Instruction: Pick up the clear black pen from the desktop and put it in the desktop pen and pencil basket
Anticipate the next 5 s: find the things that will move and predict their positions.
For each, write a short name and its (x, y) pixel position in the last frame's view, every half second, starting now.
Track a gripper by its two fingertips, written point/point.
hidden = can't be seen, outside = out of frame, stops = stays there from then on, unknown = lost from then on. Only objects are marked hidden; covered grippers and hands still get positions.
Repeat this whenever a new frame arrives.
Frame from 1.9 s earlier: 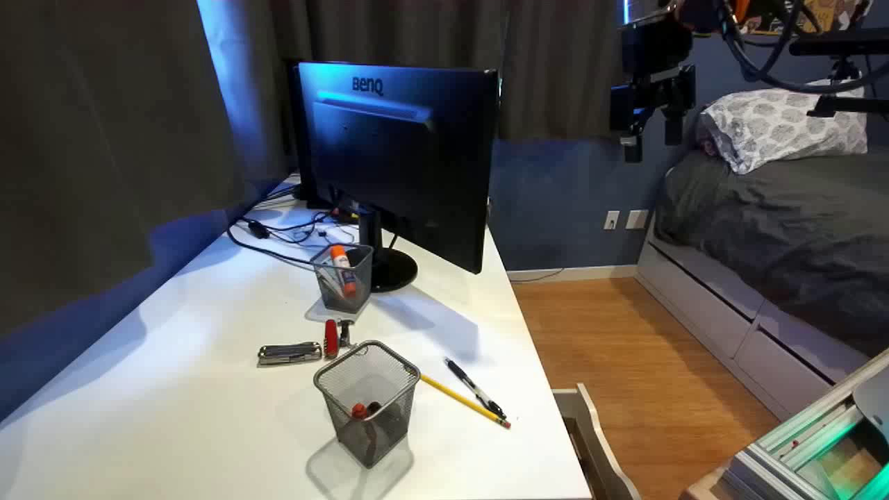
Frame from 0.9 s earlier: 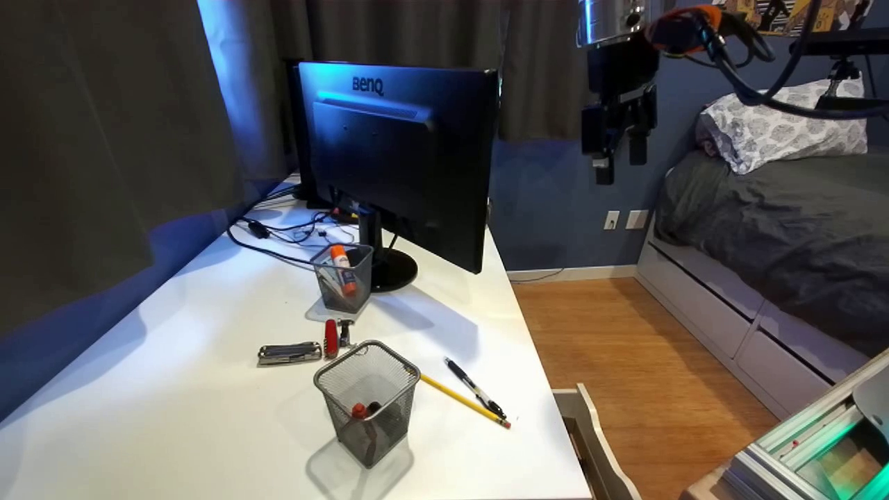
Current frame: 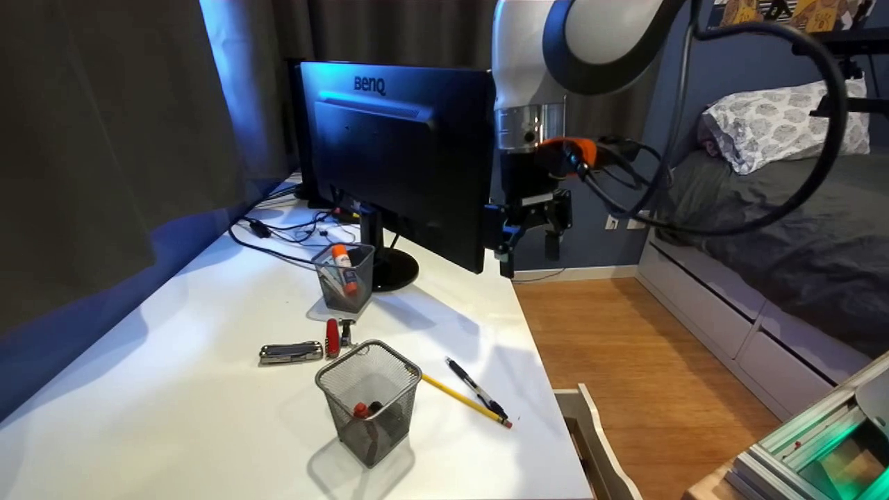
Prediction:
gripper: (551, 257)/(511, 273) (529, 290)/(489, 307) (531, 301)/(493, 320) (520, 328)/(482, 348) (507, 341)/(469, 362) (493, 341)/(454, 361) (488, 348)/(450, 371) (478, 356)/(443, 377) (472, 362)/(446, 378) (465, 364)/(459, 368) (461, 367)/(456, 371)

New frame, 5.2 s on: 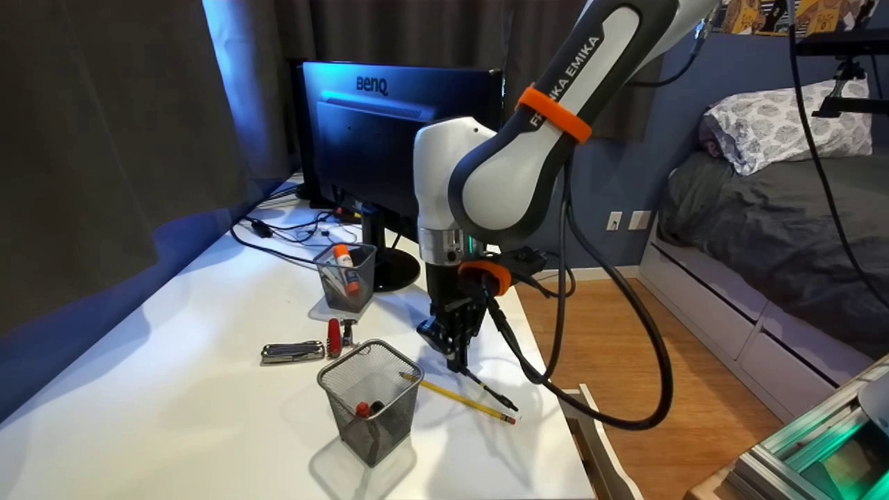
clear black pen: (483, 386) (486, 360) (458, 342) (433, 335) (412, 329) (399, 332) (389, 336) (379, 337) (368, 345) (357, 363) (353, 374)
gripper: (460, 364)/(455, 367) (458, 340)/(454, 344) (430, 322)/(427, 326) (405, 313)/(403, 318) (381, 304)/(380, 308) (367, 305)/(367, 310) (364, 312)/(364, 316) (351, 304)/(352, 309) (339, 318)/(340, 323) (330, 338)/(331, 343) (330, 353)/(330, 358)

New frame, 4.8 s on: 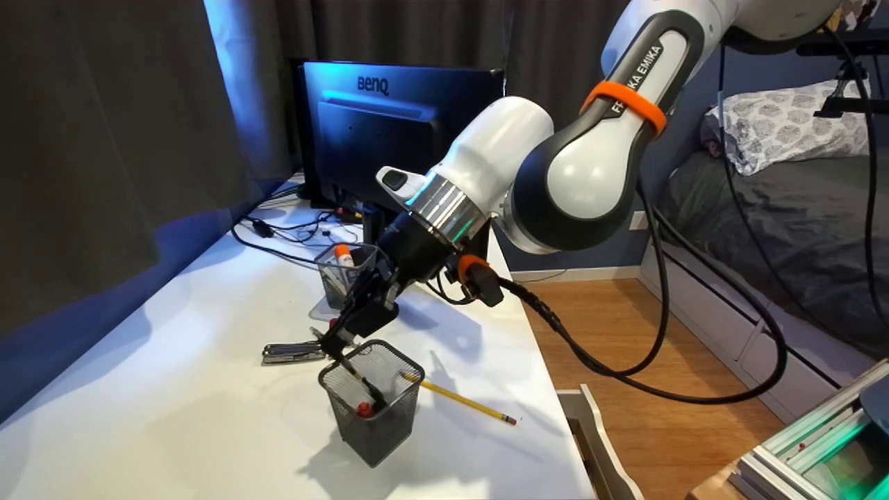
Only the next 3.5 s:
clear black pen: (353, 372) (354, 377) (351, 388) (349, 395) stops
gripper: (328, 347)/(328, 352) (331, 359)/(332, 363) (330, 357)/(331, 366) (332, 345)/(335, 372) (342, 336)/(348, 370) (369, 317)/(375, 352) (408, 295)/(391, 320) (468, 246)/(434, 264)

